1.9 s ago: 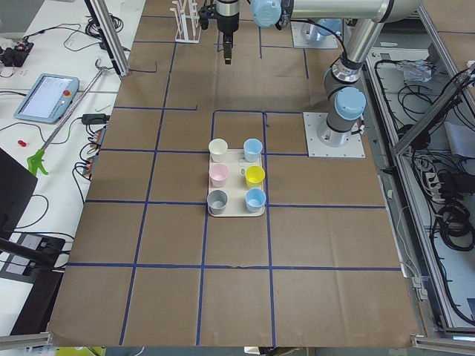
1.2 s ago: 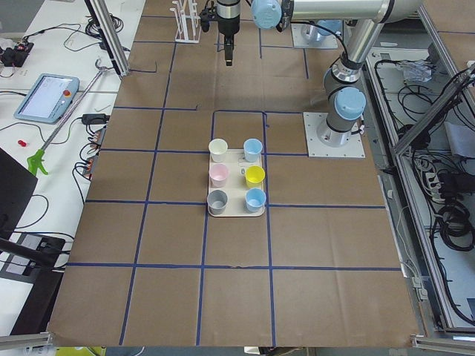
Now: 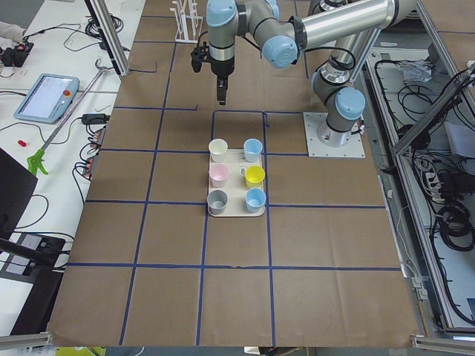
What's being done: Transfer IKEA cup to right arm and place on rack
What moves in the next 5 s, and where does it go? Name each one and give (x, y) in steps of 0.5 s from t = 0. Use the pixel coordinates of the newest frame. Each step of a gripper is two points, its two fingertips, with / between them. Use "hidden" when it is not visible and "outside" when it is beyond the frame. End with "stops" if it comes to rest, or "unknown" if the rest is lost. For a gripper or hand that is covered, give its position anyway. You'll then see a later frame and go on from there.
cream cup: (218, 150) (218, 150) (218, 150) (218, 150) (219, 150) (219, 152) (217, 149) (212, 135) (199, 114) (188, 93) (182, 71)
robot's left gripper: (223, 104)/(225, 86) (221, 122)/(222, 105) (220, 135)/(221, 118) (218, 146)/(220, 129) (222, 153)/(222, 136) (221, 152)/(221, 138) (220, 144)/(220, 143) (214, 126)/(214, 125) (202, 103)/(202, 102) (186, 82)/(186, 82) (164, 56)/(165, 55)
robot's right gripper: outside outside outside outside outside (213, 5)/outside (210, 8)/(210, 8) outside/(211, 8) outside/(218, 11) outside/(219, 8) outside/(216, 10)

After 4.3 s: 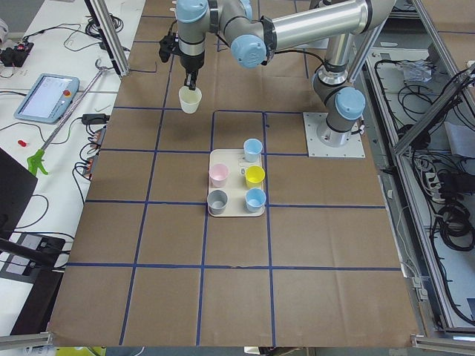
cream cup: (190, 99) (184, 77) (178, 55) (177, 38) (187, 32) (192, 30) (196, 29) stops
robot's left gripper: (193, 90)/(194, 90) (169, 63)/(169, 63) (169, 46)/(169, 45) (188, 34)/(189, 34) (196, 30)/(196, 30) (205, 27)/(205, 27) stops
robot's right gripper: outside/(220, 8) outside/(217, 9) outside/(216, 11) outside/(216, 13) outside/(216, 16) (209, 6)/(217, 24) (203, 12)/(212, 29) (197, 17)/(207, 33) (195, 17)/(206, 33) (193, 19)/(204, 35) (192, 21)/(203, 37)

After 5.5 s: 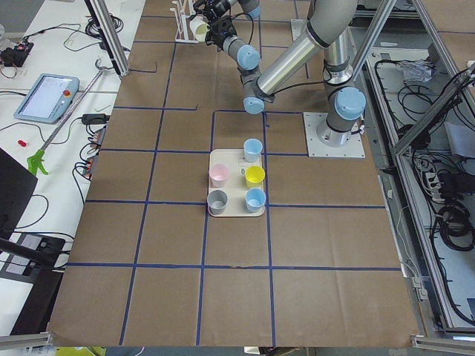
cream cup: (200, 29) (200, 29) (200, 29) (200, 29) (197, 25) (194, 21) hidden hidden hidden hidden hidden
robot's left gripper: (209, 27)/(209, 27) (209, 27)/(209, 27) (208, 27)/(209, 27) (204, 28)/(210, 24) (196, 37)/(210, 28) (182, 49)/(196, 36) (160, 63)/(167, 46) (176, 65)/(179, 49) (212, 63)/(213, 47) (229, 74)/(228, 56) (250, 112)/(248, 94)
robot's right gripper: (191, 21)/(202, 37) (190, 24)/(200, 37) (190, 26)/(198, 37) (190, 25)/(198, 36) (190, 25)/(198, 36) (185, 17)/(192, 28) outside/(178, 6) outside outside outside outside

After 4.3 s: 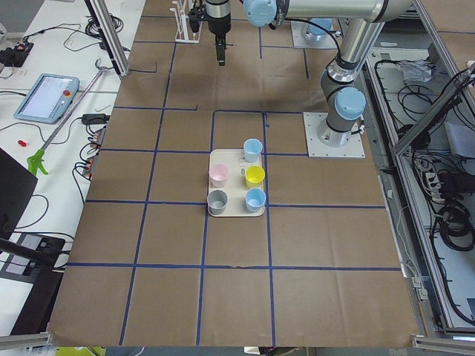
cream cup: hidden hidden hidden (174, 4) (173, 10) (173, 16) stops
light blue cup: (252, 150) (252, 150) (252, 150) (252, 150) (252, 150) (252, 150) (250, 147) (246, 143) (234, 129) (213, 103) (193, 74)
robot's left gripper: (223, 66)/(223, 49) (245, 101)/(244, 83) (252, 125)/(250, 108) (249, 139)/(248, 123) (250, 145)/(249, 129) (251, 151)/(250, 135) (254, 153)/(253, 142) (250, 141)/(250, 141) (236, 119)/(236, 119) (205, 101)/(205, 101) (173, 68)/(173, 67)
robot's right gripper: outside outside outside (165, 3)/outside (168, 5)/outside outside outside outside outside/(196, 2) outside/(202, 8) outside/(202, 8)

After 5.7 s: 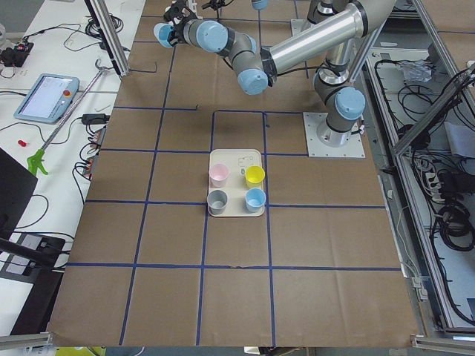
light blue cup: (165, 35) (178, 31) (191, 27) (201, 24) stops
robot's left gripper: (173, 29)/(174, 28) (191, 28)/(191, 28) (203, 25)/(203, 24) (210, 24)/(210, 24) (211, 23)/(211, 23) (211, 23)/(211, 23) (211, 23)/(211, 23) (211, 23)/(211, 23) (211, 23)/(211, 23) (210, 23)/(211, 22) (204, 25)/(215, 20)
robot's right gripper: outside/(202, 8) outside/(203, 10) outside/(207, 16) (202, 4)/(210, 23) (199, 12)/(209, 30) (196, 14)/(206, 32) (194, 13)/(204, 32) (193, 14)/(203, 32) stops

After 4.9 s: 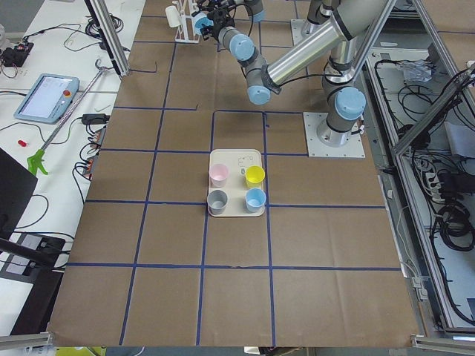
light blue cup: (202, 24) (201, 22) (197, 18) hidden hidden hidden hidden hidden hidden hidden (177, 3)
robot's left gripper: (205, 25)/(214, 20) (196, 33)/(213, 23) (184, 48)/(199, 34) (171, 66)/(179, 47) (188, 71)/(190, 54) (210, 70)/(209, 55) (216, 66)/(215, 50) stops
robot's right gripper: (193, 18)/(200, 31) (192, 18)/(199, 31) (187, 10)/(193, 23) outside/(186, 9) outside outside outside outside outside outside outside

